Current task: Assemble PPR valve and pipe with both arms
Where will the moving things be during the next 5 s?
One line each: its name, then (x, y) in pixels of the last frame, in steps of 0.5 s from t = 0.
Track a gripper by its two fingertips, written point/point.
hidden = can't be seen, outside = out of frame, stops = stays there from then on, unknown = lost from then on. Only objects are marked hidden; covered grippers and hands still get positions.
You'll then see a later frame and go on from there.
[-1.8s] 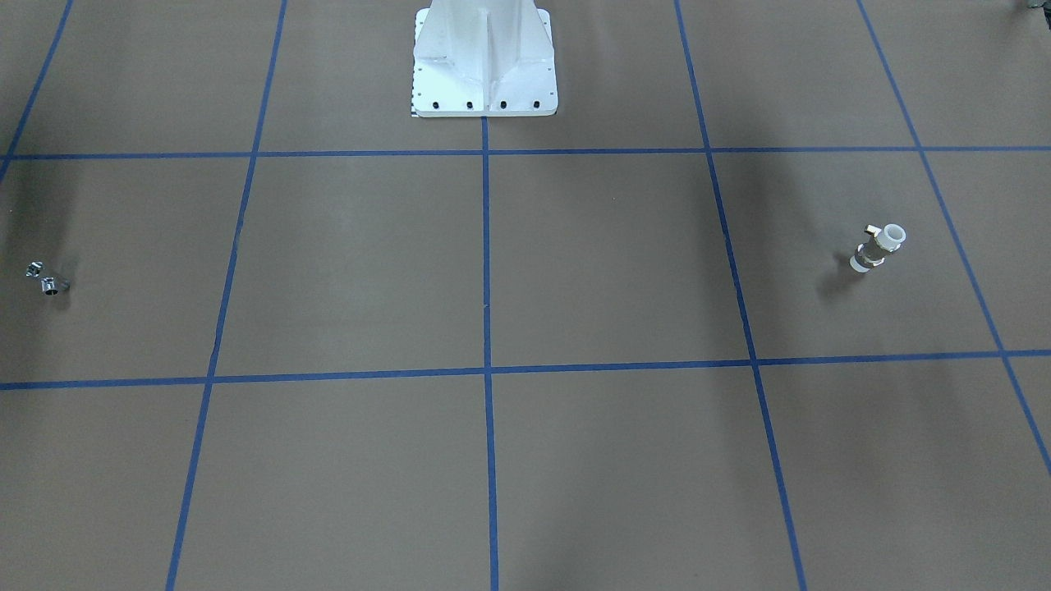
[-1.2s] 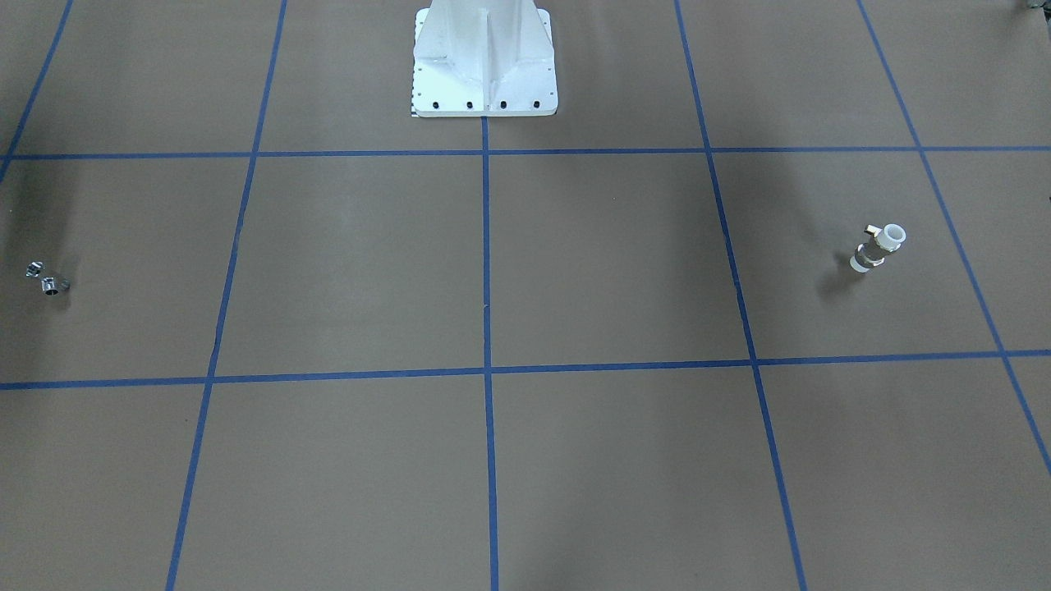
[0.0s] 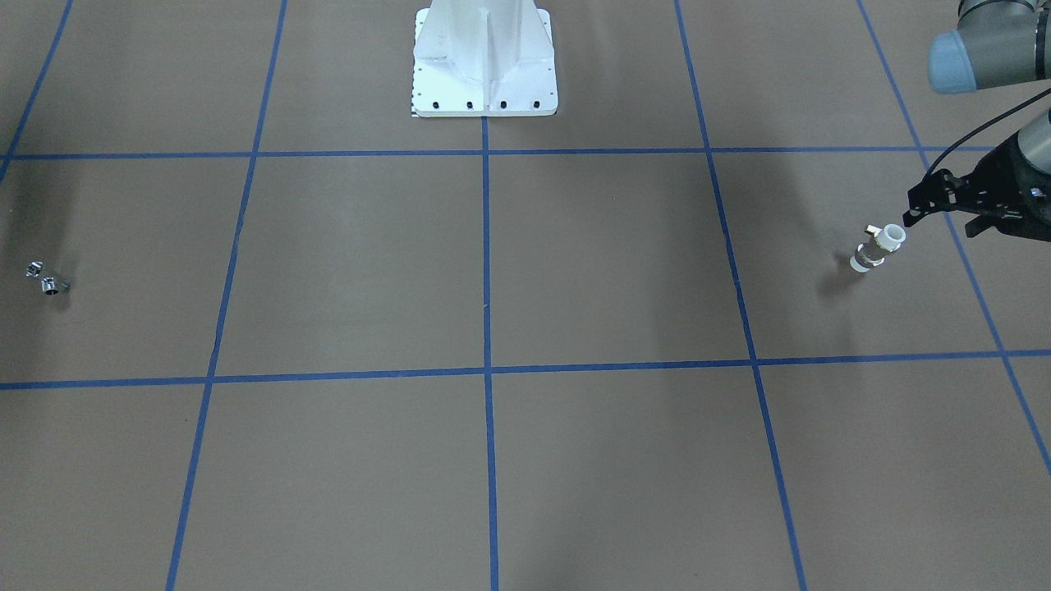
white PPR valve: (877, 248) (877, 248) (877, 248) (875, 248) (840, 241) (754, 225) (642, 207) hidden hidden hidden hidden
robot's left gripper: (966, 234)/(908, 224) (936, 243)/(880, 234) (910, 247)/(856, 240) (897, 248)/(861, 244) (882, 243)/(854, 240) (770, 220)/(739, 220) (575, 209)/(545, 213) (504, 243)/(473, 247) (489, 275)/(459, 278) (496, 292)/(467, 296) (499, 294)/(470, 298)

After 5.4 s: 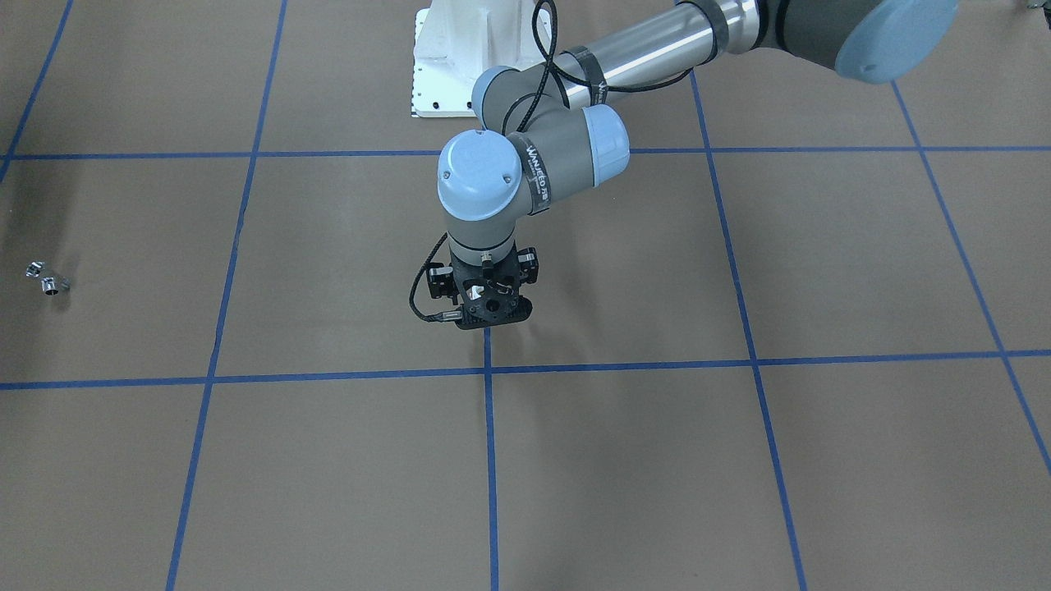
small chrome pipe fitting: (46, 279) (46, 279) (46, 279) (46, 279) (46, 279) (46, 279) (46, 279) (46, 279) (46, 279) (45, 278) (78, 272)
robot's left gripper: (509, 290)/(460, 297) (522, 285)/(463, 292) (636, 246)/(574, 245) (759, 212)/(692, 205) (776, 213)/(709, 206) (777, 214)/(710, 207) (777, 214)/(710, 207) (777, 214)/(710, 207) (777, 214)/(710, 208) (777, 214)/(711, 208) (795, 217)/(729, 210)
robot's right gripper: outside outside outside (61, 293)/outside (60, 282)/outside (57, 276)/outside (58, 275)/(15, 286) (63, 275)/(20, 285) (60, 277)/(26, 285) (57, 279)/(39, 284) (48, 272)/(29, 278)

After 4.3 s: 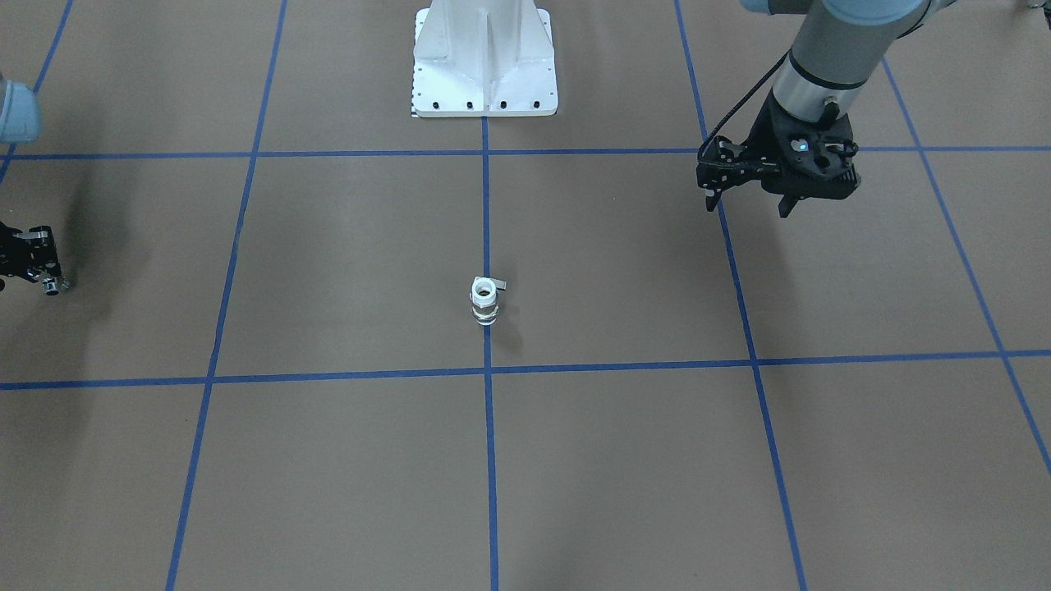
small chrome pipe fitting: (46, 279) (44, 276) (130, 266) (225, 255) hidden hidden hidden hidden hidden hidden hidden
robot's left gripper: (777, 215)/(711, 208) (781, 214)/(715, 208) (840, 223)/(772, 214) (940, 238)/(867, 233) (984, 244)/(910, 235) (986, 246)/(916, 235) stops
robot's right gripper: (54, 280)/(35, 284) (54, 273)/(35, 279) (66, 274)/(45, 280) (228, 244)/(206, 248) (381, 234)/(360, 237) (437, 244)/(417, 247) (468, 260)/(449, 263) (482, 270)/(463, 273) (488, 280)/(469, 283) (496, 284)/(477, 287) (496, 283)/(478, 286)

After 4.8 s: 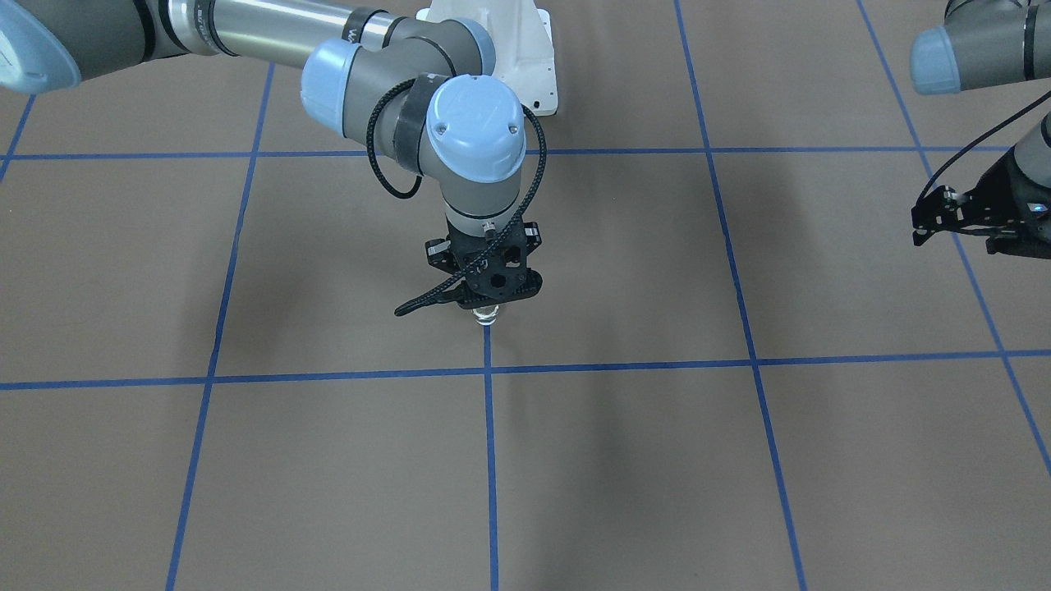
robot's right gripper: (497, 283)/(478, 286) (495, 283)/(476, 287) (494, 284)/(475, 288) (494, 285)/(475, 288) (495, 284)/(476, 287) (494, 285)/(476, 288) (495, 286)/(477, 289) (496, 286)/(478, 289) (499, 286)/(469, 291) (499, 286)/(466, 291) (519, 271)/(451, 281)

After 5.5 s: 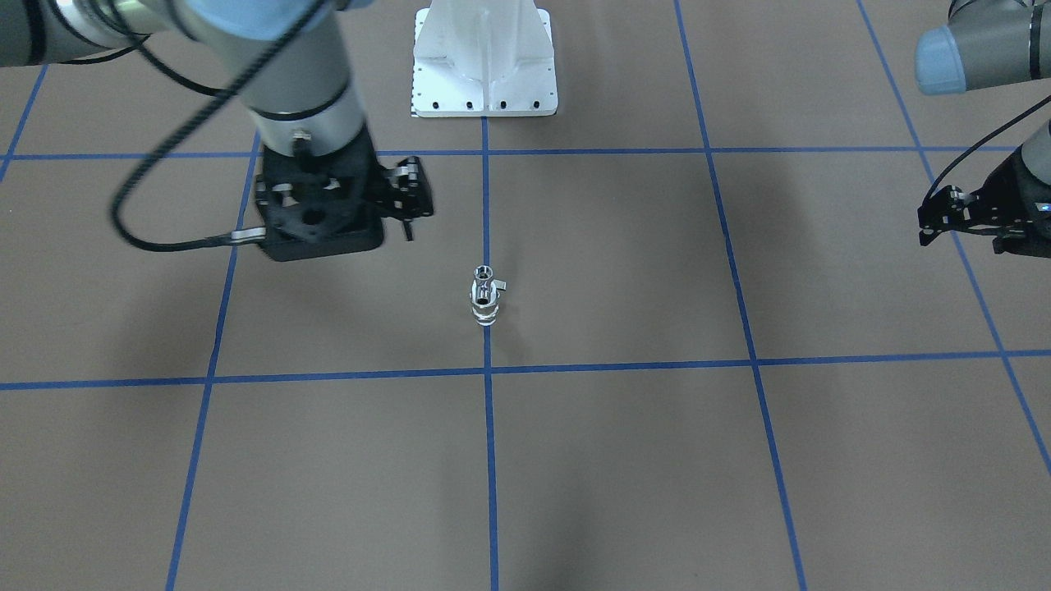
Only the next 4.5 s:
robot's left gripper: (994, 250)/(925, 241) outside/(997, 229) outside/(1033, 216) outside/(1039, 214) outside/(1040, 214) outside/(1040, 213) outside/(1047, 212) outside stops
robot's right gripper: (403, 234)/(317, 244) (27, 259)/outside outside outside outside outside stops

